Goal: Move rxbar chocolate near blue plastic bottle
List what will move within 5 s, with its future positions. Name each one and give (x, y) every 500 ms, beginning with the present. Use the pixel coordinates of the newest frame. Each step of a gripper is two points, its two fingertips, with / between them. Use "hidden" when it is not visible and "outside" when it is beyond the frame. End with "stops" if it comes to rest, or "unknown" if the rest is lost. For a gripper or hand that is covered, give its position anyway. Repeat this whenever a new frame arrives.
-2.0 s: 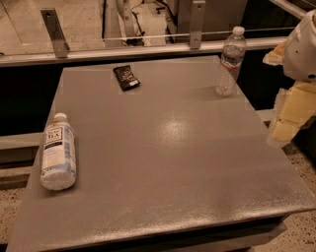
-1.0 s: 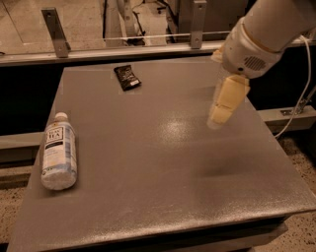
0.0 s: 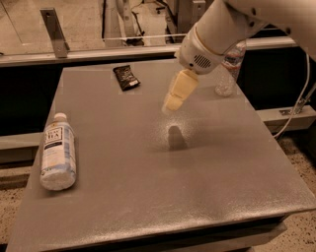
black rxbar chocolate bar: (126, 78) (126, 78) (126, 78) (126, 78) (126, 78) (124, 79) (118, 81) stops
robot gripper: (167, 111)/(175, 55) (141, 101)/(158, 54) (116, 90)/(141, 53) (104, 92)/(130, 60) (105, 91)/(127, 66) (108, 89)/(125, 71) (109, 87)/(121, 75) stops

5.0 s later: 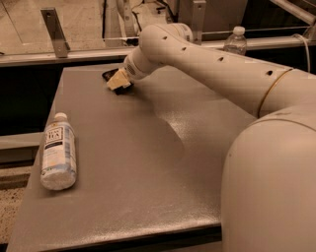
robot gripper: (110, 87)/(121, 76) (110, 87)/(121, 76) (110, 87)/(121, 76) (110, 86)/(125, 71) (112, 81)/(134, 60) (105, 86)/(130, 63) (100, 91)/(126, 67) (102, 89)/(125, 69) (104, 87)/(124, 70) (107, 85)/(123, 71) (112, 83)/(123, 72)

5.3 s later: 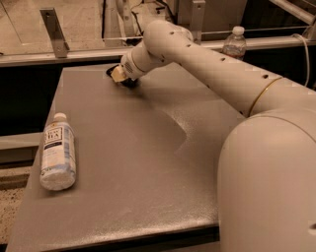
robot gripper: (116, 82)/(123, 72) (116, 82)/(123, 72) (116, 82)/(123, 72) (115, 82)/(124, 71) (111, 83)/(124, 70) (107, 84)/(125, 68) (98, 89)/(125, 62) (97, 89)/(126, 62) (99, 88)/(126, 62) (102, 87)/(126, 64) (112, 83)/(124, 69)

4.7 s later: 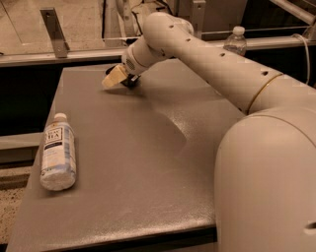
black rxbar chocolate bar: (123, 76) (122, 76) (121, 78) (122, 74) (122, 73) (124, 80) (124, 83) stops
robot gripper: (105, 86)/(125, 66) (113, 83)/(124, 70) (116, 82)/(123, 73) (116, 78)/(121, 71) (116, 72)/(119, 69) (116, 78)/(119, 72) (117, 82)/(121, 75) (115, 82)/(123, 71) (112, 82)/(126, 67) (110, 86)/(127, 67) (107, 90)/(128, 66)

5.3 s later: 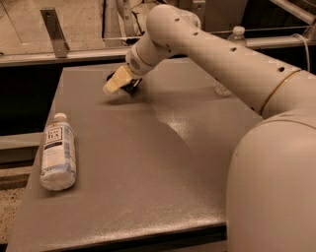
black rxbar chocolate bar: (124, 83) (124, 82) (124, 81) (123, 83) (122, 85) (119, 91) (110, 104) (104, 109) (99, 113) (97, 116) (98, 118)
robot gripper: (106, 92)/(129, 65) (111, 90)/(127, 70) (117, 89)/(126, 76) (116, 90)/(125, 78) (116, 92)/(124, 80) (113, 97)/(121, 86) (104, 111)/(113, 99) (99, 116)/(107, 103) (95, 120)/(103, 107) (93, 122)/(103, 106) (93, 123)/(110, 95)

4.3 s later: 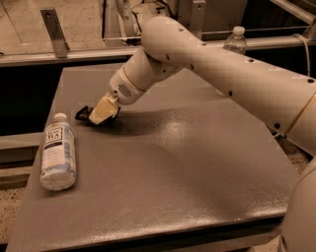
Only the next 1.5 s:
black rxbar chocolate bar: (97, 115) (98, 118) (98, 120) (99, 122)
robot gripper: (93, 122)/(101, 109) (93, 122)/(108, 99) (93, 123)/(115, 88) (93, 123)/(119, 81)

